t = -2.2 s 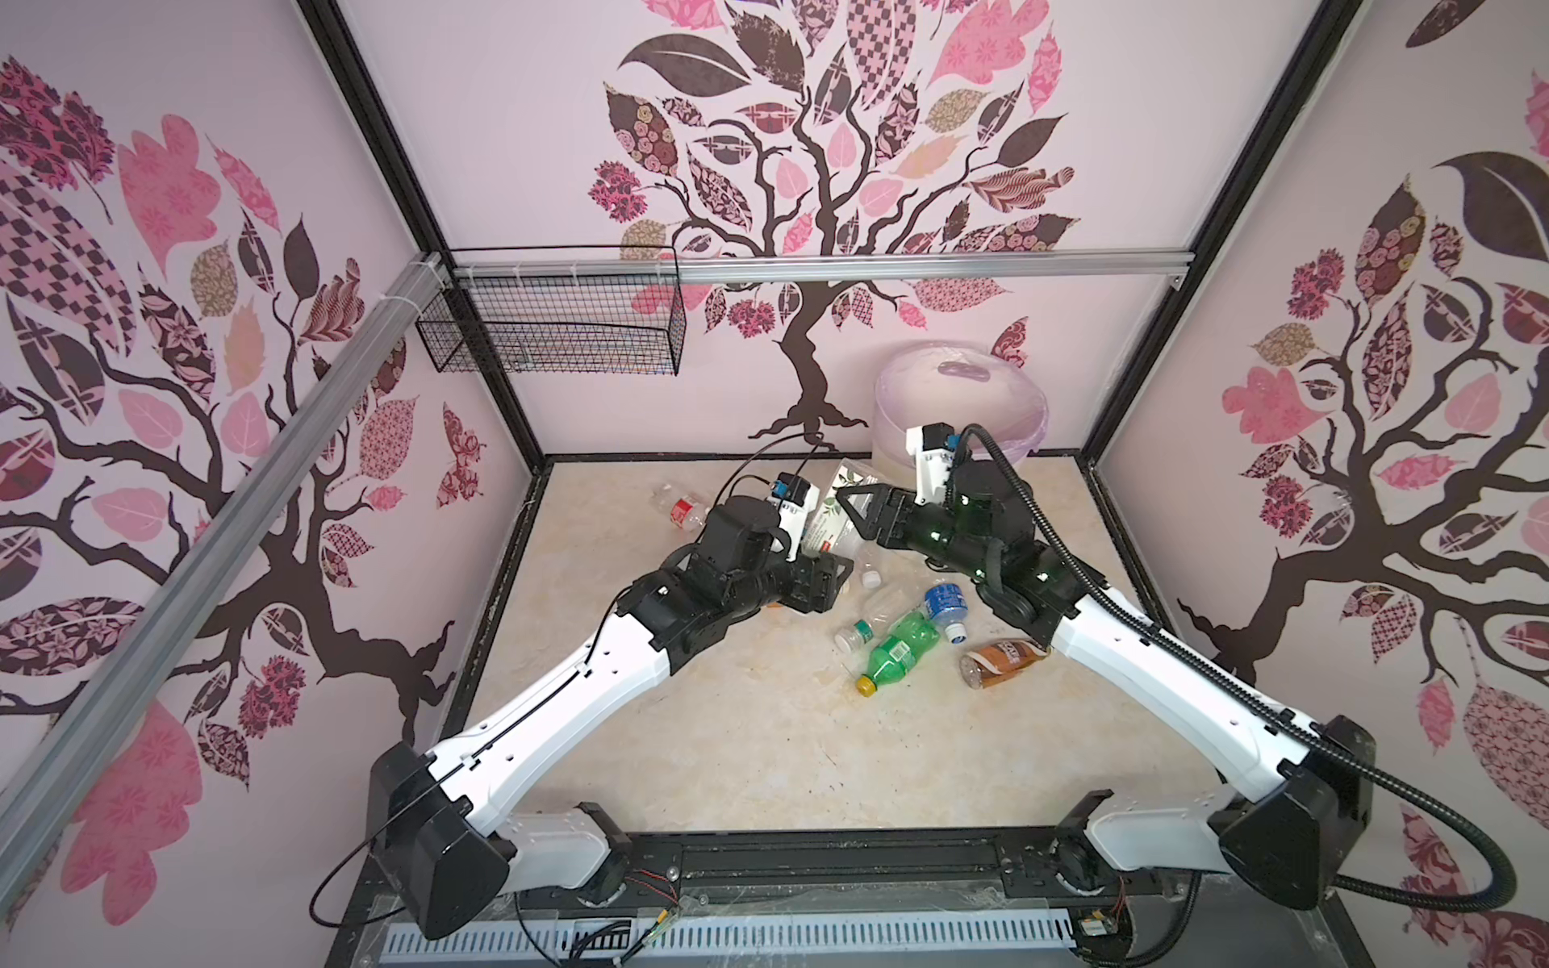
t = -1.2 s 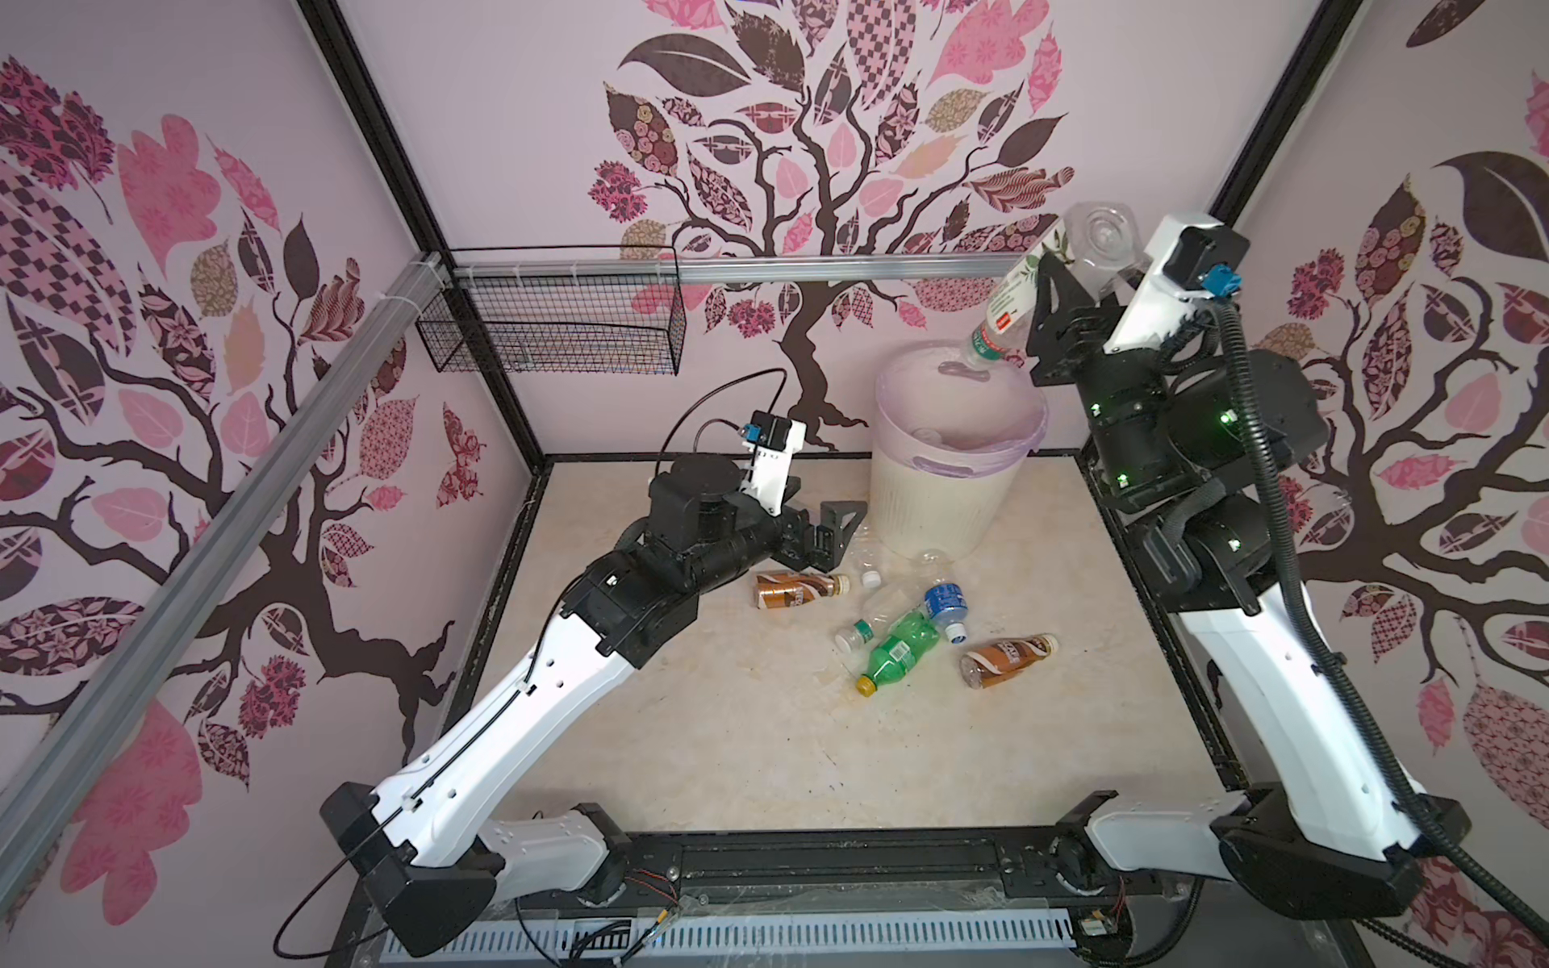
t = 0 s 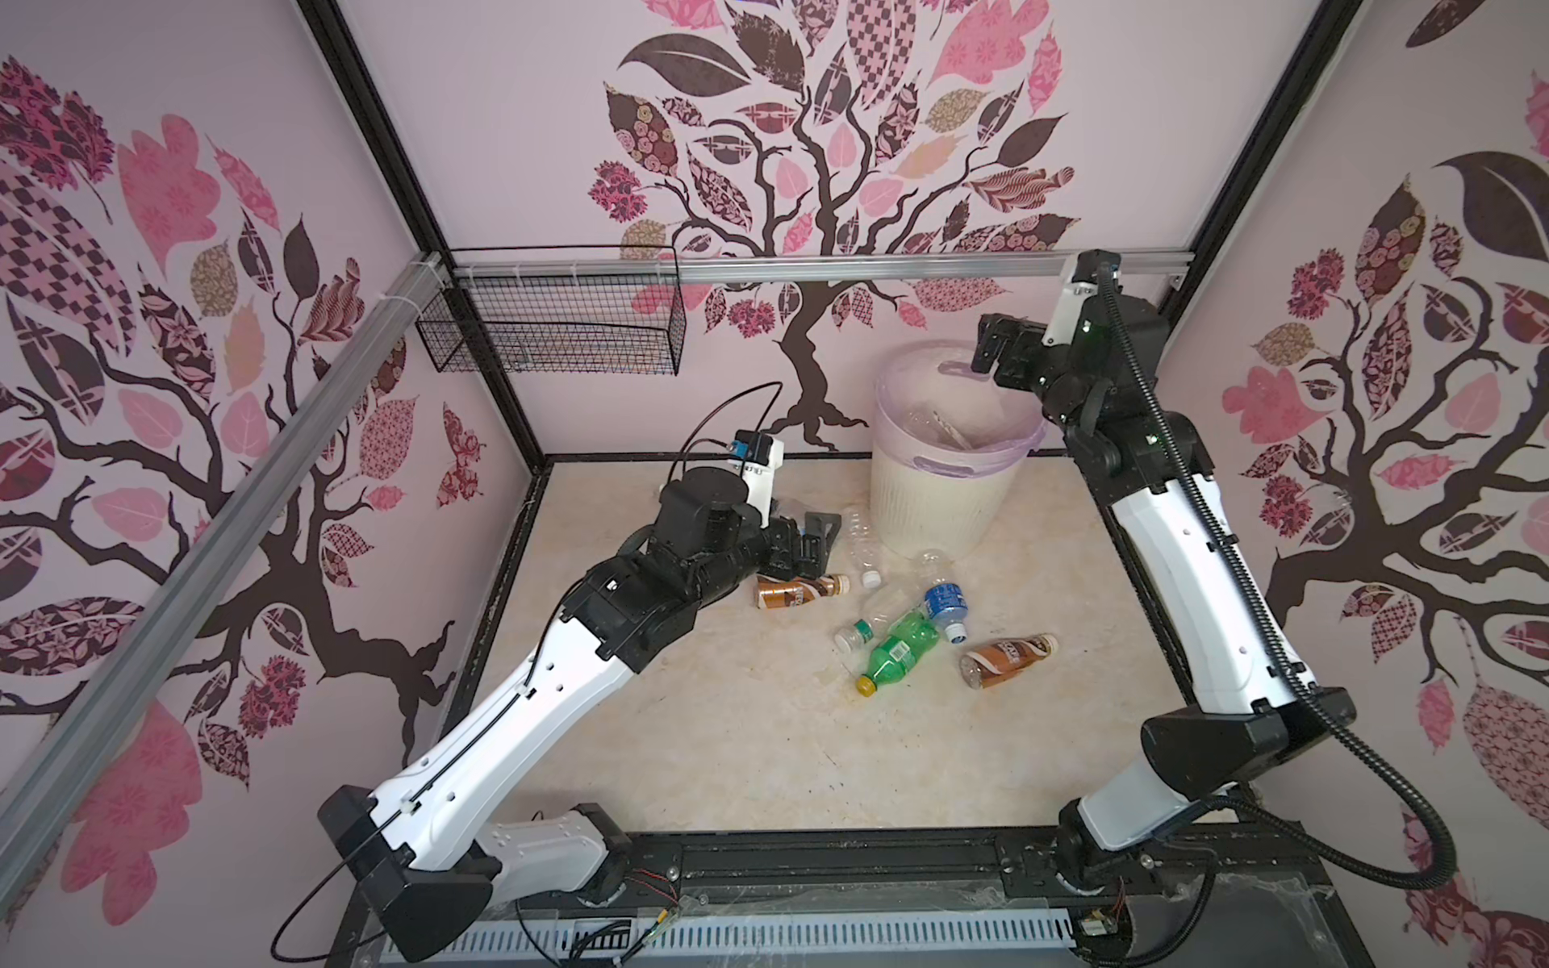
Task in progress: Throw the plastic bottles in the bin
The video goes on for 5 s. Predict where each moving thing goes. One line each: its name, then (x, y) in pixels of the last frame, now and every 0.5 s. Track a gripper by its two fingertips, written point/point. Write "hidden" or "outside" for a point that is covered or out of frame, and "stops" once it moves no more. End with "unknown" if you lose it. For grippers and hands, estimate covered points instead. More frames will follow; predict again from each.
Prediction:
green bottle with yellow cap: (900, 651) (900, 651) (900, 651) (900, 651) (900, 651) (900, 651) (896, 628) (884, 576) (864, 556) (851, 553) (847, 549)
robot's left gripper: (771, 505)/(837, 519) (744, 551)/(807, 550) (798, 645)/(859, 661) (825, 661)/(883, 680) (849, 650)/(905, 669) (866, 657)/(908, 672) (861, 656)/(895, 666) (854, 589)/(890, 595) (839, 580)/(875, 586) (827, 580)/(864, 586) (822, 577)/(862, 583)
robot's right gripper: (984, 320)/(1057, 330) (935, 448)/(1000, 451) (940, 582)/(998, 586) (967, 599)/(1020, 615) (991, 584)/(1035, 610) (981, 587)/(1022, 612) (981, 582)/(1022, 607) (951, 553)/(987, 567) (874, 555)/(911, 558) (849, 527)/(880, 531) (838, 524)/(862, 526)

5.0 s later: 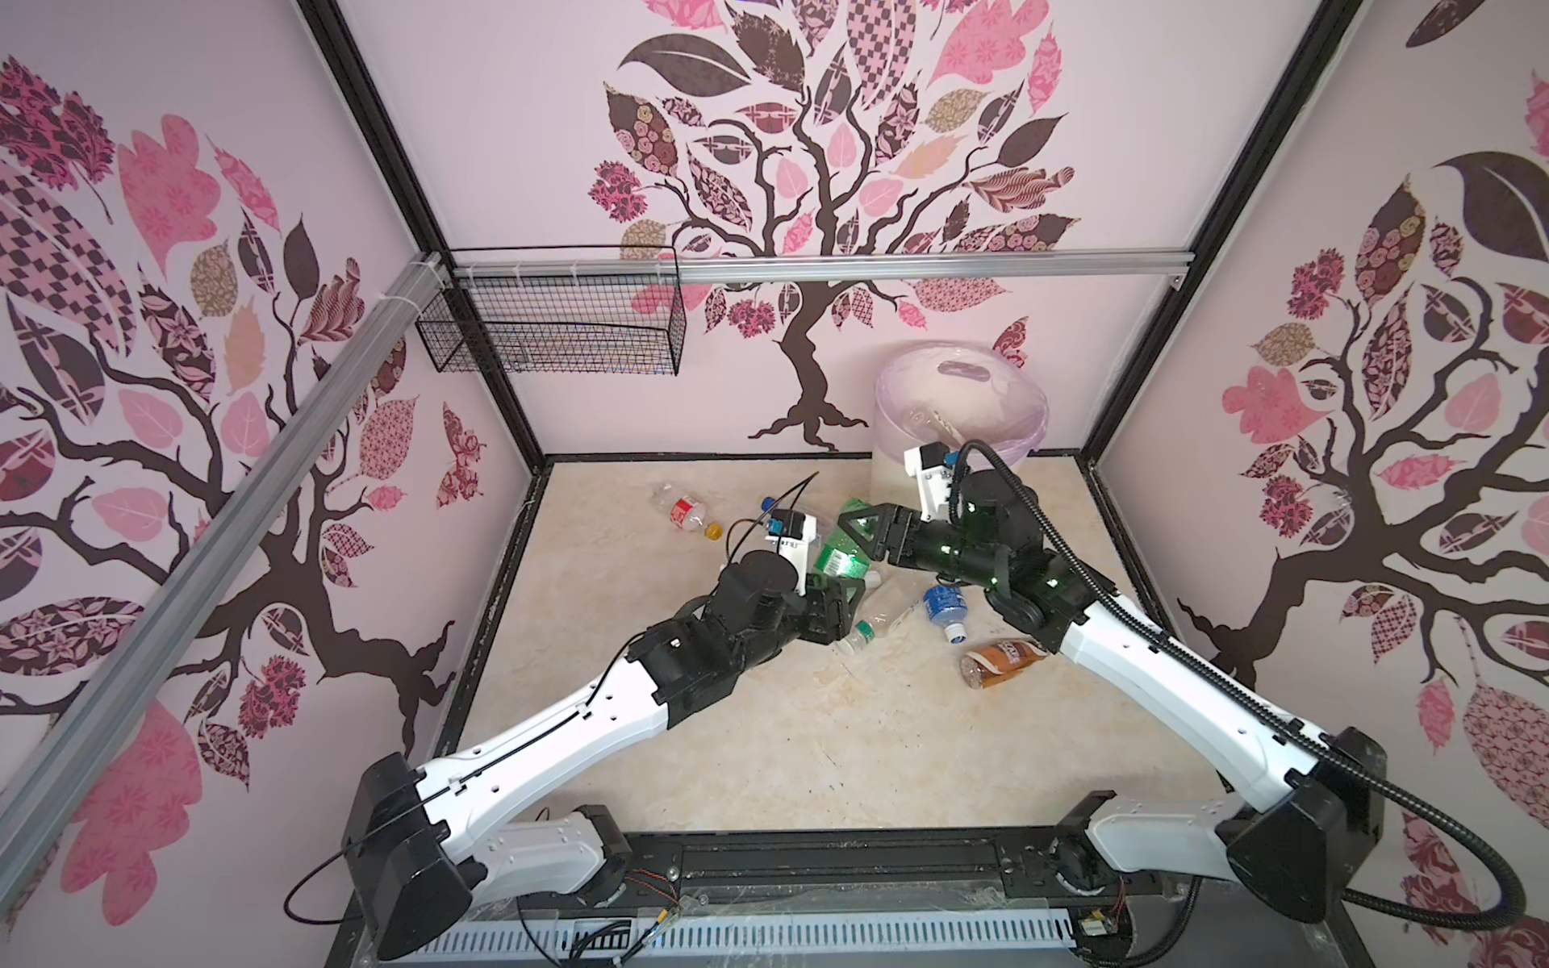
green bottle with yellow cap: (847, 549) (874, 450) (967, 333) (1016, 271) hidden hidden hidden hidden hidden hidden hidden
brown bottle: (1004, 658) (1004, 658) (1004, 658) (1004, 658) (1004, 658) (1004, 658) (1004, 658) (1003, 658) (997, 656) (971, 653) (930, 646)
blue-label bottle with white cap: (944, 598) (944, 598) (944, 598) (944, 598) (944, 598) (944, 598) (944, 598) (944, 598) (944, 598) (939, 593) (913, 588)
robot's left gripper: (822, 577)/(862, 583) (800, 552)/(863, 563) (814, 488)/(882, 510) (811, 495)/(879, 518) (801, 530)/(867, 547) (810, 568)/(872, 579) (817, 593)/(876, 601) stops
robot's right gripper: (838, 524)/(862, 526) (874, 414)/(909, 412) (1039, 222)/(1103, 220) (929, 353)/(997, 348) (965, 339)/(1042, 341) (972, 541)/(1039, 549) (994, 616)/(1051, 640) (986, 628)/(1035, 657) (978, 643)/(1019, 669) (950, 651)/(982, 669) (920, 651)/(946, 665)

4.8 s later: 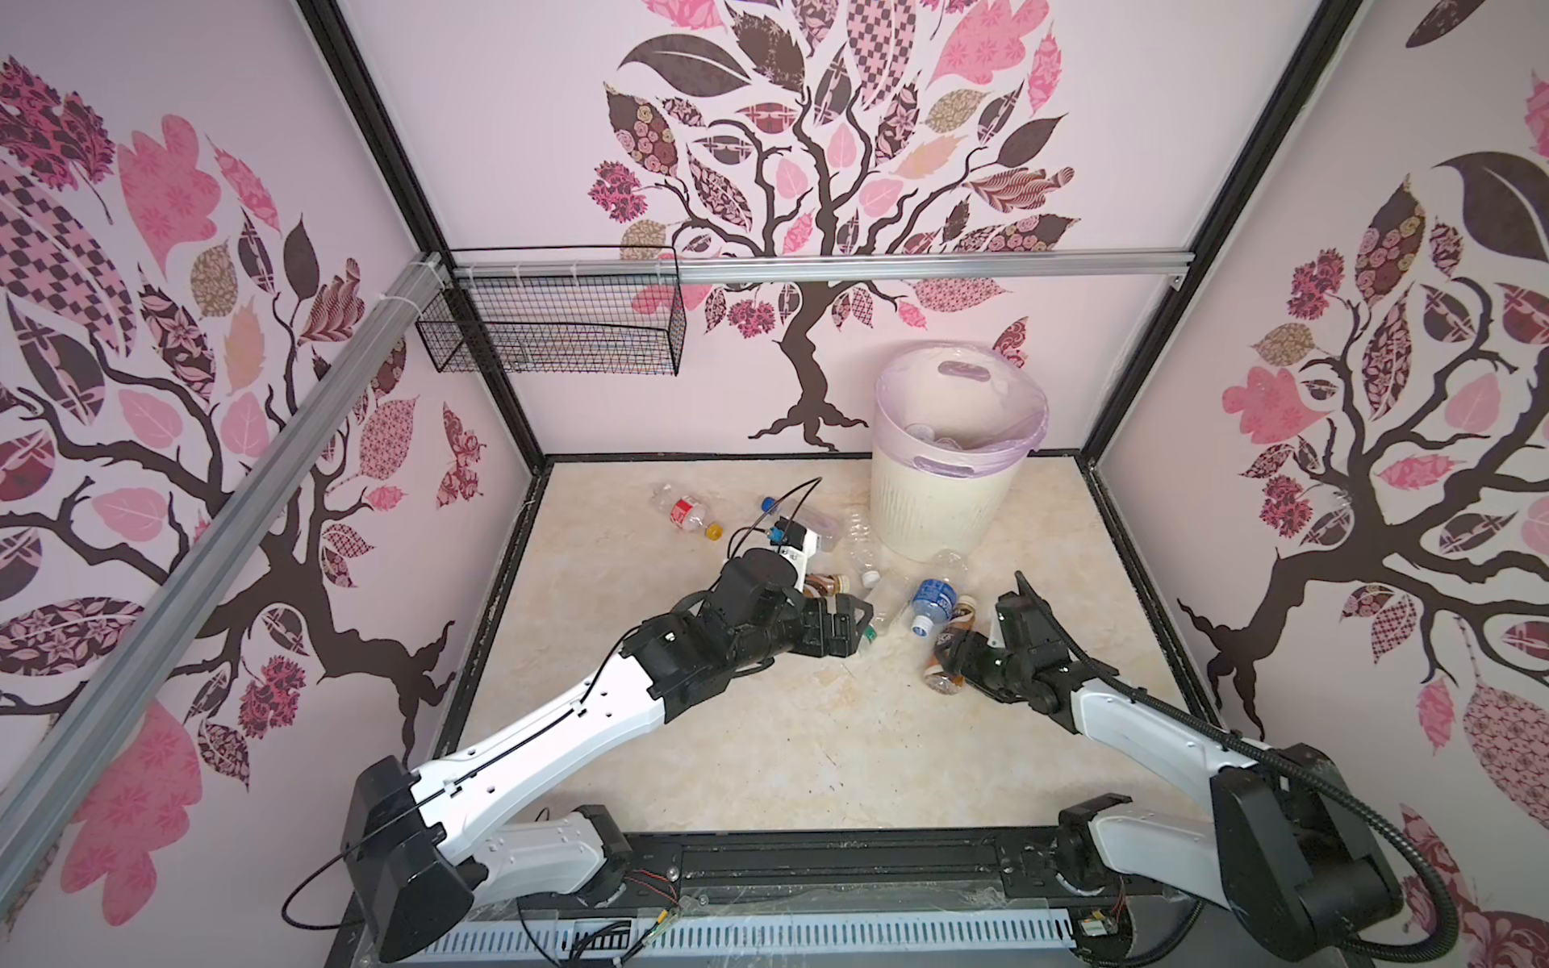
brown bottle: (954, 649) (895, 641) (883, 634) (888, 636) hidden hidden hidden (903, 581) (898, 578) (894, 570) (926, 479)
clear bottle with green band: (879, 617) (842, 610) (835, 607) (835, 607) (835, 607) (835, 607) (835, 607) hidden hidden hidden hidden
blue-label bottle with white cap: (937, 593) (879, 581) stops
robot's left gripper: (812, 603)/(871, 609) (792, 603)/(851, 607) (780, 609)/(841, 613) (804, 637)/(864, 643) (844, 646)/(899, 657) (860, 650)/(908, 660) (871, 649)/(904, 657) (878, 618)/(910, 627) (875, 604)/(907, 614) (871, 599)/(906, 611) (830, 571)/(891, 589)
robot's right gripper: (936, 653)/(963, 667) (880, 645)/(908, 657) (865, 619)/(909, 637) (938, 606)/(983, 630) (975, 607)/(1018, 636) (976, 608)/(1017, 638) (972, 606)/(1011, 635) (961, 581)/(993, 608) (917, 530)/(941, 545) (893, 529)/(907, 537) (913, 450)/(928, 455)

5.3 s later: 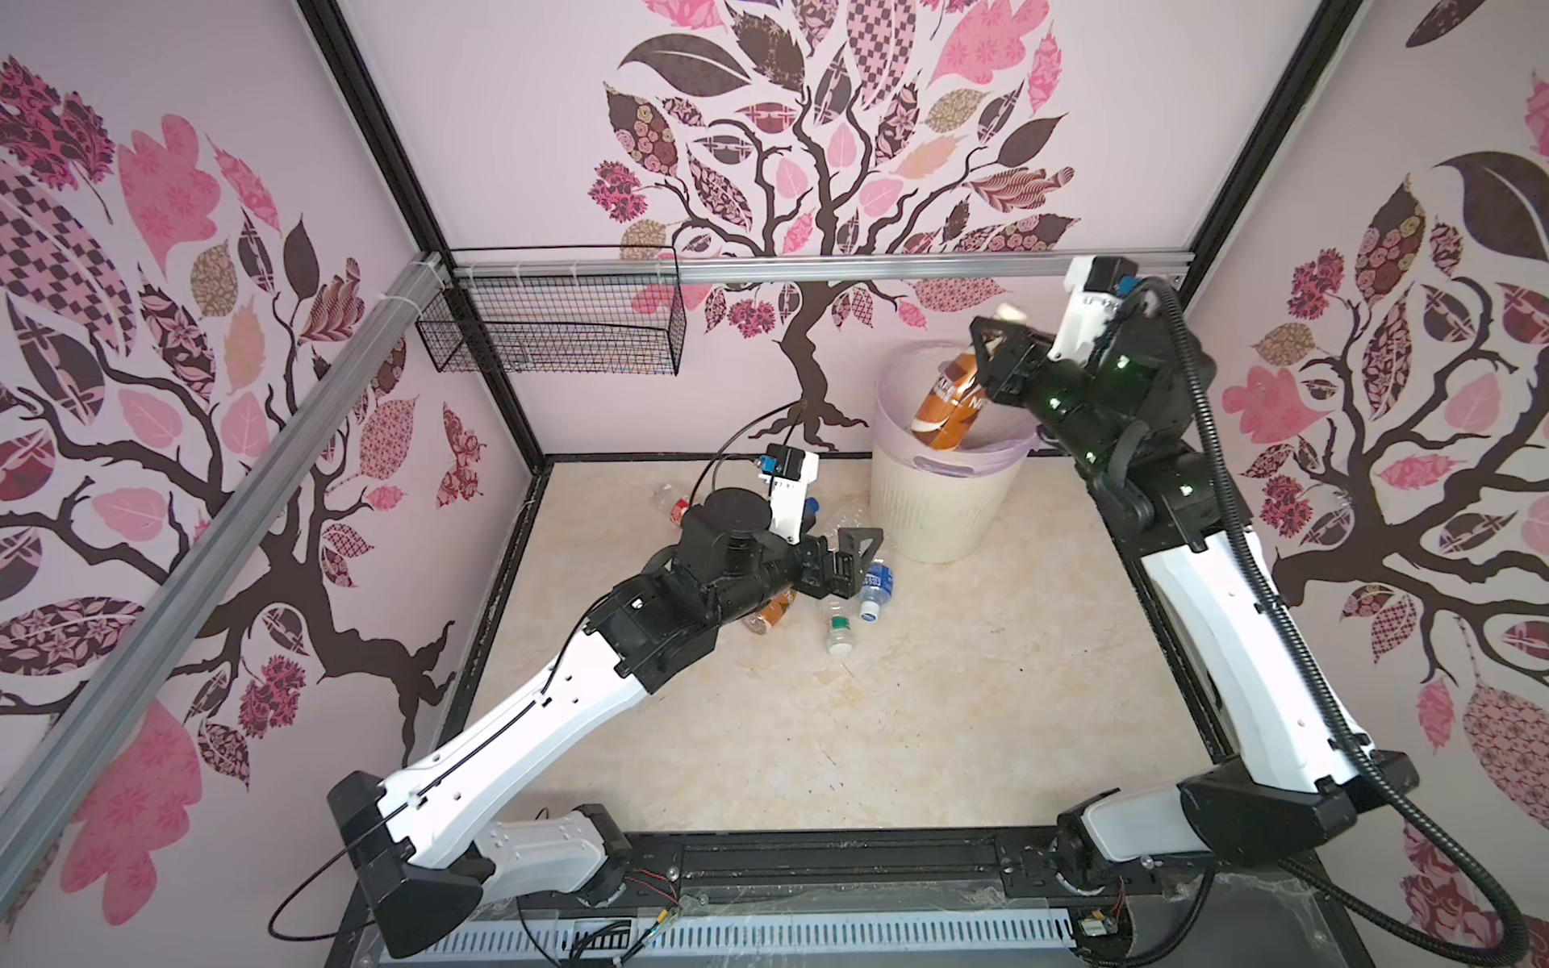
brown bottle: (959, 392) (961, 356) (949, 374) (932, 421) stops
brown bottle: (774, 595) (774, 595) (774, 595) (774, 595) (774, 595) (774, 595) (774, 595) (774, 590) (777, 584) (781, 576) (784, 559)
robot's left gripper: (816, 515)/(880, 533) (807, 505)/(873, 528) (790, 520)/(856, 543) (753, 534)/(818, 542) (730, 582)/(787, 574) (731, 612)/(785, 607) (741, 612)/(781, 609) (754, 613)/(788, 610) (761, 611)/(797, 609) (765, 616)/(795, 614) (765, 602)/(795, 599)
robot's right gripper: (976, 324)/(997, 328) (1073, 185)/(1105, 189) (912, 325)/(979, 324) (944, 324)/(1017, 329) (880, 508)/(938, 506) (874, 578)/(925, 578) stops

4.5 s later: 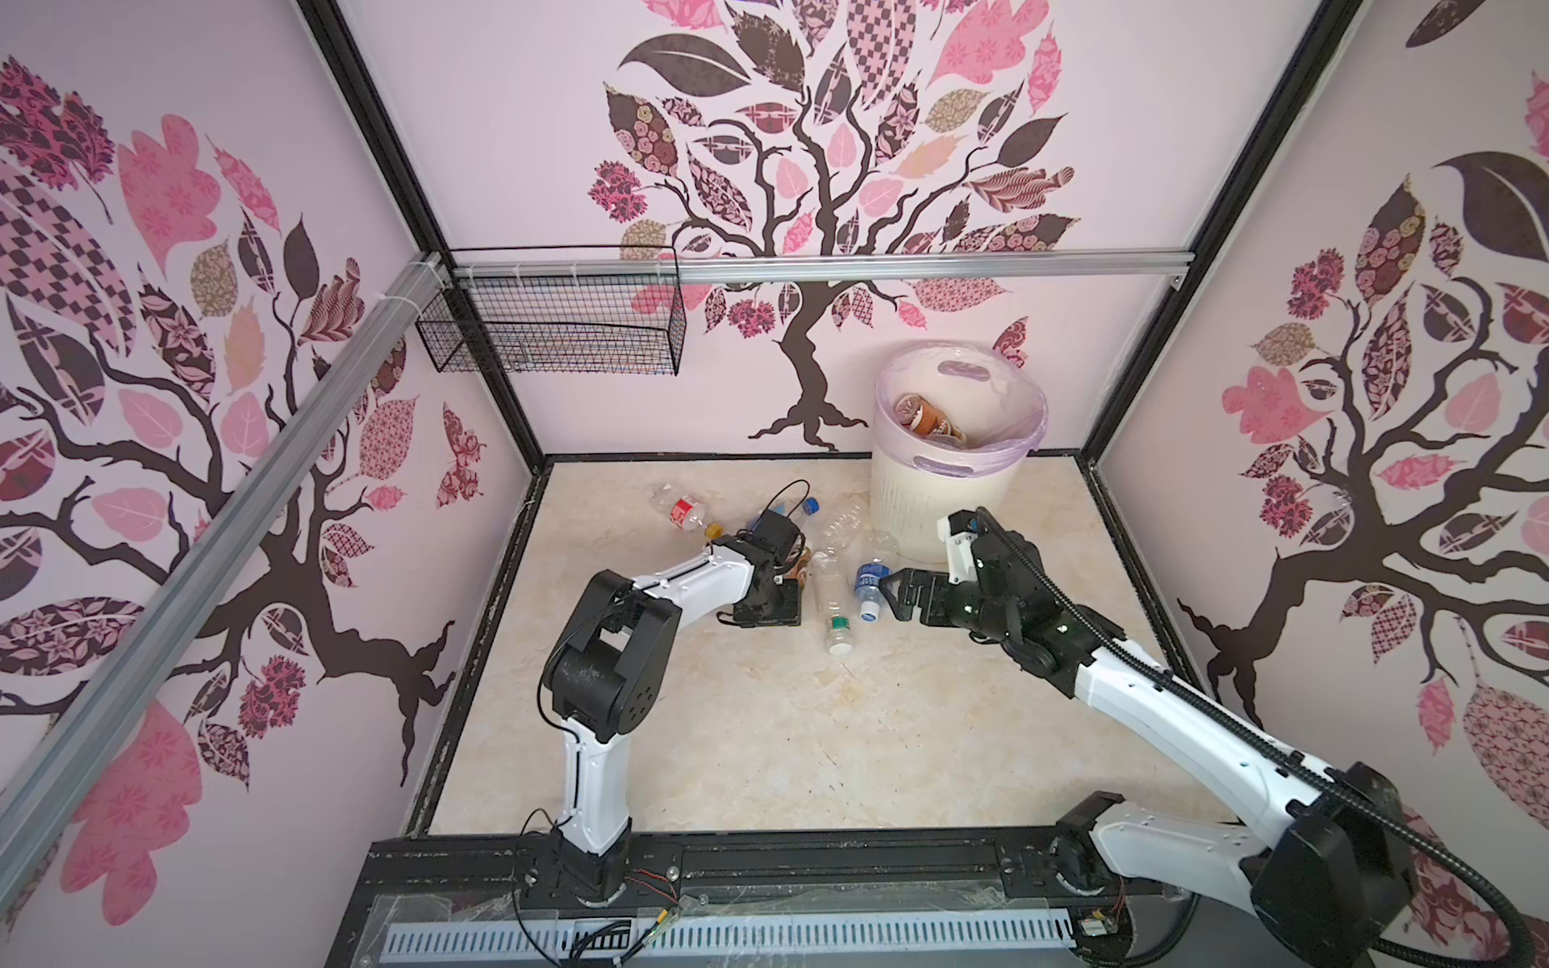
brown bottle: (782, 576) (784, 557) (790, 536) (797, 536) (802, 532) (844, 486) (979, 347) (1004, 331) (942, 418) stops
robot's left gripper: (766, 616)/(795, 614) (765, 601)/(794, 597) (781, 585)/(810, 585) (784, 586)/(812, 587) (785, 587)/(814, 589) (771, 580)/(826, 586) (789, 495)/(844, 512) (792, 492)/(848, 510) (790, 505)/(845, 521) (778, 538)/(836, 543) (780, 603)/(838, 599)
robot's right gripper: (879, 586)/(927, 586) (874, 585)/(920, 587) (837, 513)/(873, 523) (820, 491)/(848, 501) (795, 496)/(813, 501) (819, 447)/(836, 448) (964, 283)/(995, 279) (1026, 232)/(1083, 231) (950, 311)/(1025, 310) (959, 351)/(1033, 354) (924, 551)/(982, 554)

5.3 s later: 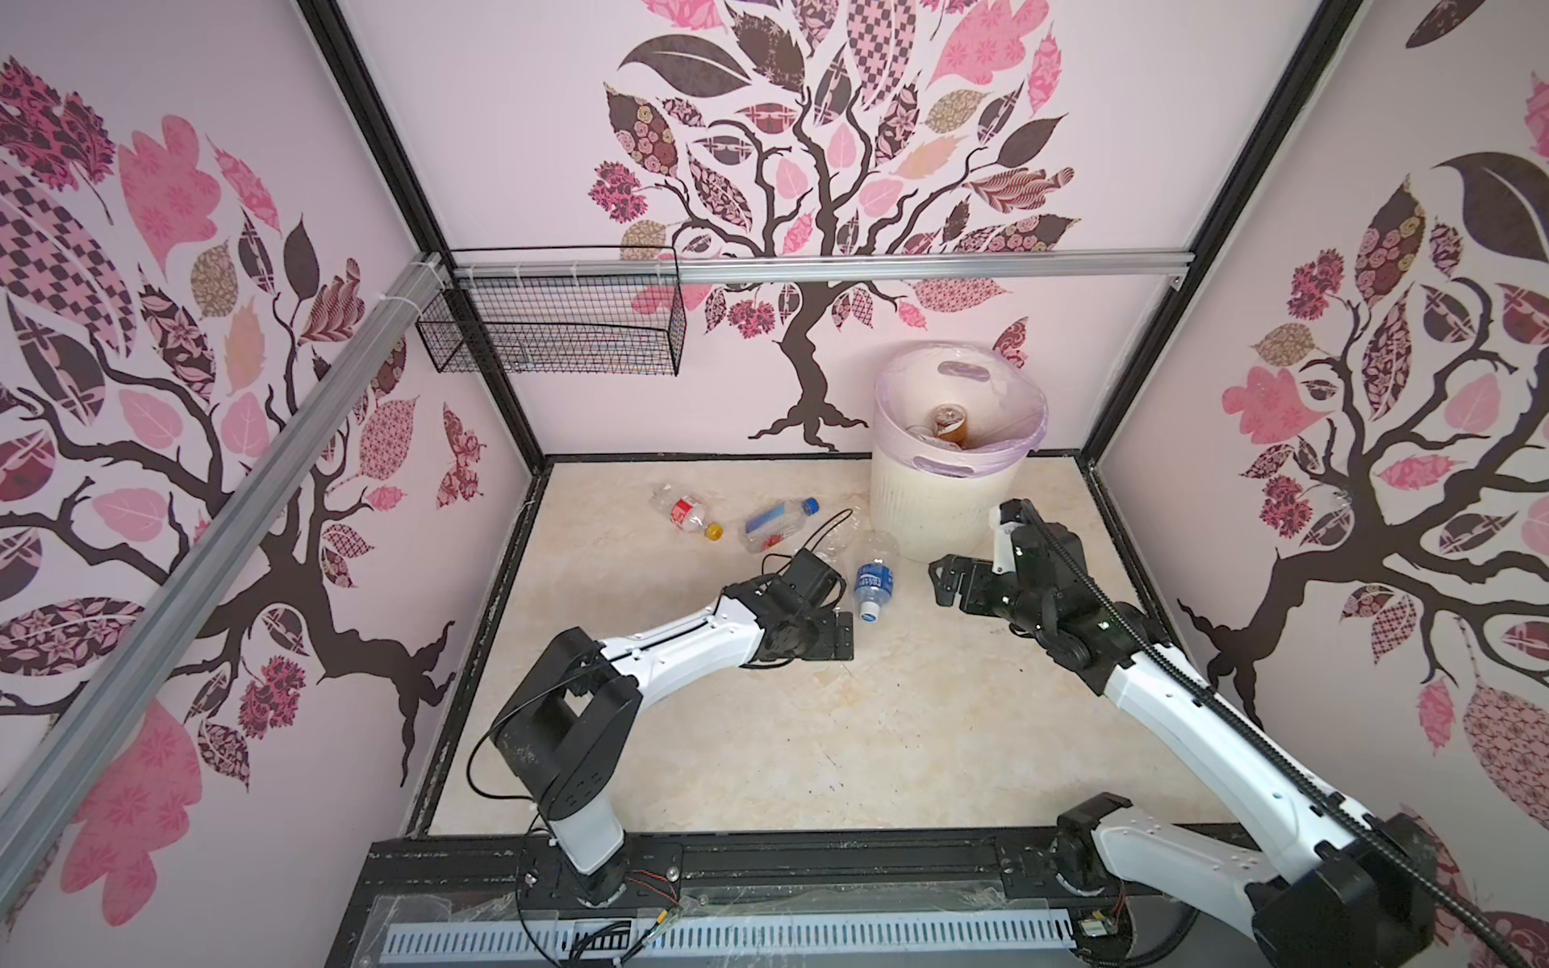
clear bottle with green band: (835, 607) hidden hidden hidden (834, 580) (843, 571) (850, 572) (851, 558) (896, 488) (978, 368) (1116, 240)
robot's left gripper: (792, 641)/(849, 639) (802, 642)/(850, 638) (817, 635)/(844, 633) (816, 635)/(838, 633) (820, 617)/(842, 617) (830, 614)/(852, 616) (836, 616)/(858, 620) (825, 617)/(864, 622) (791, 599)/(850, 607) (807, 558)/(869, 568) (816, 541)/(877, 555)
robot's right gripper: (930, 569)/(987, 574) (929, 570)/(984, 574) (928, 569)/(983, 573) (924, 569)/(978, 573) (896, 568)/(939, 576) (854, 537)/(887, 544) (840, 540)/(862, 546) (842, 539)/(861, 543) (856, 484)/(880, 485) (943, 348)/(982, 345) (1123, 207)/(1181, 210)

